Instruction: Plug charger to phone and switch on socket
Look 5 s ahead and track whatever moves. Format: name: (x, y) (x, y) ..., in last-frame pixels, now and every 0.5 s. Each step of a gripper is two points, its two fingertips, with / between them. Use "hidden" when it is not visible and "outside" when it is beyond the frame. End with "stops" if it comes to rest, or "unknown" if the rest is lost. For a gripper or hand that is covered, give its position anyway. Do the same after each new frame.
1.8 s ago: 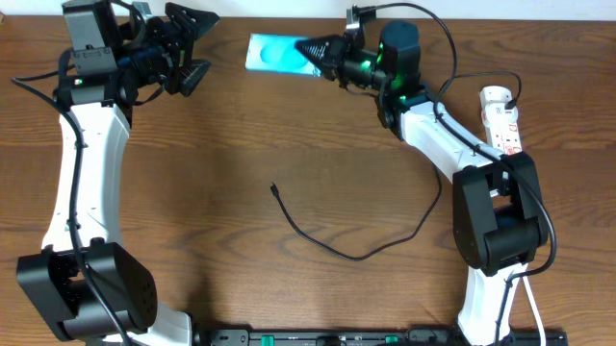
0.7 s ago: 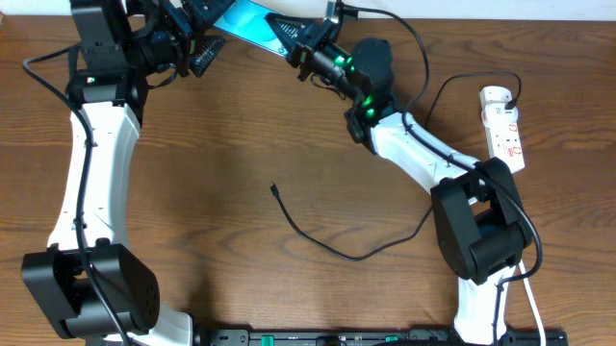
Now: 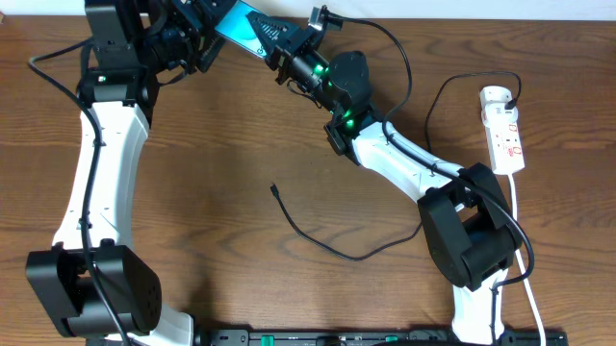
blue-screen Galaxy phone: (243, 25) (244, 21) (244, 20) (245, 19) (247, 18) (248, 17) (248, 17) (248, 17) (244, 17) (216, 18) (188, 36)
robot's left gripper: (224, 31)/outside (227, 12)/outside (237, 6)/outside (237, 4)/outside (239, 4)/outside (241, 2)/(241, 0) (241, 2)/(241, 1) (241, 2)/(241, 1) (241, 2)/(241, 1) (204, 7)/(205, 5) (177, 23)/(178, 21)
robot's right gripper: (252, 19)/(252, 19) (255, 16)/(255, 17) (255, 15)/(255, 15) (256, 14)/(256, 14) (257, 14)/(257, 14) (258, 13)/(258, 13) (258, 14)/(258, 14) (258, 14)/(257, 18) (258, 3)/(251, 36) (248, 22)/(258, 46) (290, 45)/(312, 59)

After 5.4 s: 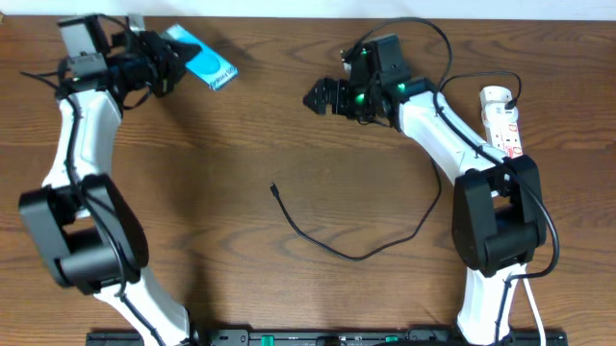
blue-screen Galaxy phone: (200, 58) (203, 68) (201, 77) (186, 77) stops
robot's left gripper: (200, 53)/(200, 52) (203, 64)/(204, 63) (205, 70)/(206, 69) (183, 70)/(183, 69) stops
robot's right gripper: (307, 104)/(342, 109) (291, 145)/(330, 129) (260, 176)/(295, 152) (258, 194)/(290, 173) (260, 193)/(285, 178) (261, 200)/(281, 188) (264, 201)/(282, 190) (271, 198)/(277, 194) (269, 199)/(279, 193) (273, 198)/(280, 195) (276, 197)/(278, 196)

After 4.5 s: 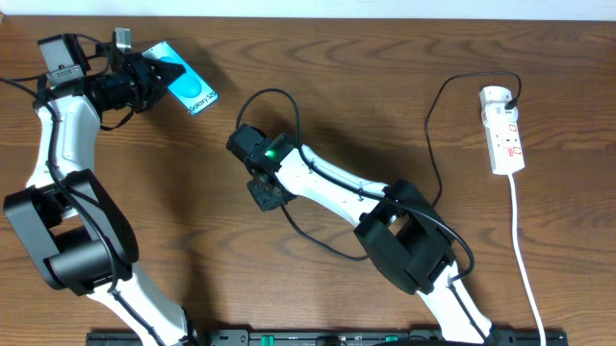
black charger cable: (431, 207) (431, 207) (431, 207) (433, 206) (435, 204) (437, 202) (433, 196) (428, 189) (429, 185) (448, 182) (456, 186)
robot's right gripper: (273, 198)/(280, 195) (276, 197)/(278, 196) (273, 199)/(279, 195) (276, 197)/(277, 197) (277, 197)/(277, 197) (279, 181)/(279, 181) (246, 165)/(246, 165) (242, 160)/(242, 160) (282, 164)/(282, 164) (339, 161)/(339, 161) (343, 179)/(343, 179)

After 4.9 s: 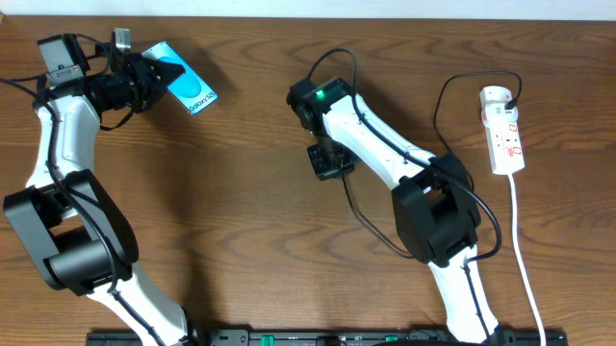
blue-screen Galaxy phone: (181, 78) (181, 78) (181, 78) (181, 78) (181, 78) (181, 78) (181, 78) (184, 77) (198, 71) (212, 66) (222, 64)
black charger cable: (455, 185) (457, 187) (459, 189) (459, 190) (459, 190) (456, 191) (446, 193) (433, 195) (425, 190) (417, 185) (416, 181)
robot's left gripper: (181, 71)/(182, 70) (181, 71)/(182, 70) (181, 71)/(182, 70) (181, 71)/(182, 70) (181, 71)/(182, 70) (181, 71)/(182, 70) (181, 71)/(182, 70) (182, 70)/(182, 69) (185, 55)/(185, 54) (210, 54)/(210, 54) (226, 55)/(226, 54)
robot's right gripper: (343, 176)/(343, 176) (342, 184)/(342, 184) (341, 189)/(341, 189) (340, 193)/(343, 192) (338, 193)/(342, 192) (334, 190)/(334, 190) (295, 197)/(295, 197) (273, 192)/(273, 192) (260, 179)/(260, 179) (253, 159)/(253, 159) (262, 136)/(262, 136)

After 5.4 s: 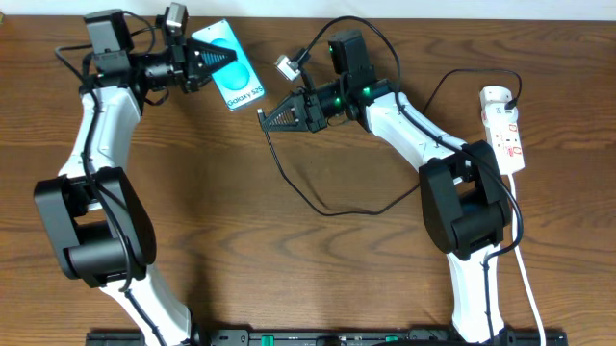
blue-screen Galaxy phone: (228, 64) (234, 65) (232, 64) (231, 64) (231, 64) (229, 63) (230, 63) (230, 63) (231, 60) (235, 58) (248, 62)
black charger cable: (418, 180) (418, 180) (417, 179) (414, 179) (412, 179) (412, 178) (415, 175) (418, 171) (424, 172) (433, 177) (445, 188)
robot's left gripper: (235, 56)/(235, 56) (239, 57)/(239, 56) (239, 56)/(239, 56) (239, 56)/(239, 56) (236, 56)/(236, 55) (235, 55)/(235, 55) (232, 52)/(233, 51) (237, 55)/(237, 54) (251, 58)/(251, 57) (238, 49)/(238, 48) (262, 54)/(262, 54)
robot's right gripper: (263, 125)/(263, 125) (263, 124)/(263, 124) (261, 120)/(261, 120) (252, 128)/(252, 128) (252, 130)/(252, 130) (253, 129)/(253, 129) (270, 115)/(270, 115) (272, 114)/(272, 114) (284, 105)/(284, 105) (314, 139)/(314, 139) (315, 156)/(315, 156)

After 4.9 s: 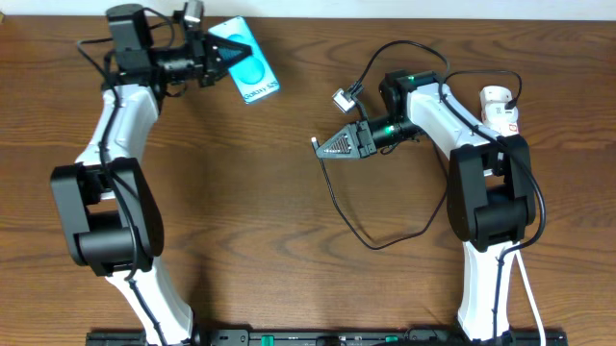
blue-screen Galaxy phone: (244, 60) (262, 72) (278, 83) (284, 84) (283, 75) stops
robot's left gripper: (253, 52)/(253, 51) (278, 75)/(278, 75) (287, 77)/(287, 76) (290, 76)/(290, 76) (290, 65)/(290, 65) stops
robot's right gripper: (317, 154)/(317, 154) (310, 160)/(310, 160) (309, 152)/(309, 152) (307, 143)/(307, 143) (306, 139)/(306, 139) (303, 131)/(303, 131) (302, 130)/(302, 130) (301, 130)/(301, 130) (299, 128)/(299, 128) stops

